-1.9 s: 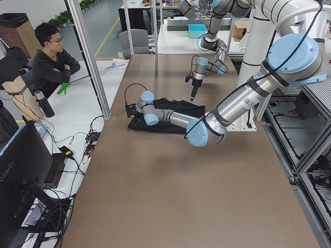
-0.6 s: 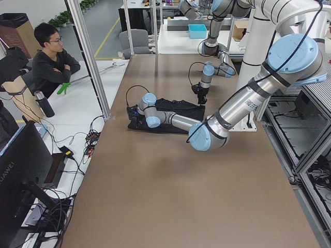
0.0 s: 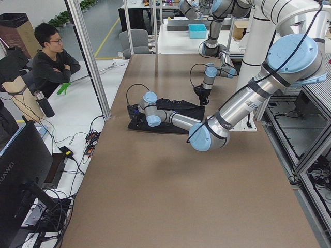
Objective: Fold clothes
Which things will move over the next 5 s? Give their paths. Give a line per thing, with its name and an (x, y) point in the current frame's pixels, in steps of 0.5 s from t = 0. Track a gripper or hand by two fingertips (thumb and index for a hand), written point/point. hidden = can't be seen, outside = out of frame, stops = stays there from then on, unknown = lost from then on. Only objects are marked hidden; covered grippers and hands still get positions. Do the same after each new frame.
black shirt: (168, 116) (168, 115) (171, 114) (175, 113) (179, 112) stops
right gripper: (201, 106)/(203, 106) (201, 104)/(203, 104) (204, 102)/(206, 102) (209, 102)/(211, 102) (212, 102)/(214, 102) (204, 101)/(208, 102) (202, 105)/(206, 106) (201, 108)/(205, 108) (203, 108)/(205, 108) (203, 106)/(205, 106) (203, 104)/(205, 104)

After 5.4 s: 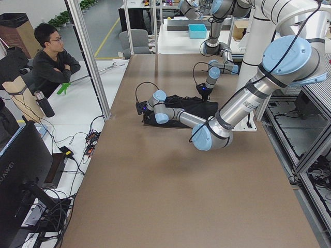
right gripper: (203, 102)/(205, 102) (202, 102)/(206, 102) (196, 101)/(201, 102) (185, 100)/(190, 100) (173, 98)/(177, 98) (173, 97)/(176, 97) (174, 96)/(176, 96) (194, 98)/(197, 99) (205, 101)/(208, 102) (209, 103)/(213, 104) (210, 103)/(213, 103)

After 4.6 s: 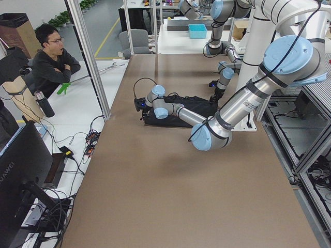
left gripper: (140, 120)/(142, 119) (140, 120)/(142, 119) (140, 120)/(142, 118) (144, 120)/(146, 119) (176, 126)/(176, 124) (202, 131)/(201, 128) (209, 131)/(207, 128) (215, 131)/(214, 128) (219, 131)/(218, 128) (218, 129)/(218, 127) (215, 125)/(215, 124)

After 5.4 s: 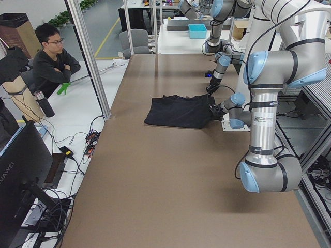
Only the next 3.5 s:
black shirt: (180, 111) (173, 110) (167, 109) (162, 108) (159, 107) stops
left gripper: (211, 119)/(211, 118) (185, 113)/(185, 112) (163, 110)/(164, 109) (150, 112)/(151, 111) (141, 116)/(142, 114) (138, 121)/(139, 119) (142, 150)/(142, 147) (147, 187)/(146, 184)
right gripper: (208, 95)/(209, 95) (190, 88)/(192, 89) (174, 85)/(176, 85) (161, 88)/(162, 88) (150, 87)/(152, 88) (144, 82)/(146, 83) (147, 71)/(149, 72) (152, 59)/(154, 59)
hand on the left: (56, 69)/(54, 69) (56, 69)/(54, 69) (56, 69)/(54, 69) (56, 69)/(54, 69) (56, 69)/(54, 69) (56, 69)/(54, 69) (57, 73)/(55, 74) (58, 78)/(58, 80)
hand on the right: (65, 65)/(68, 66) (65, 65)/(68, 66) (65, 65)/(68, 66) (65, 65)/(68, 66) (65, 65)/(68, 66) (65, 65)/(68, 66) (65, 72)/(67, 73) (64, 81)/(67, 83)

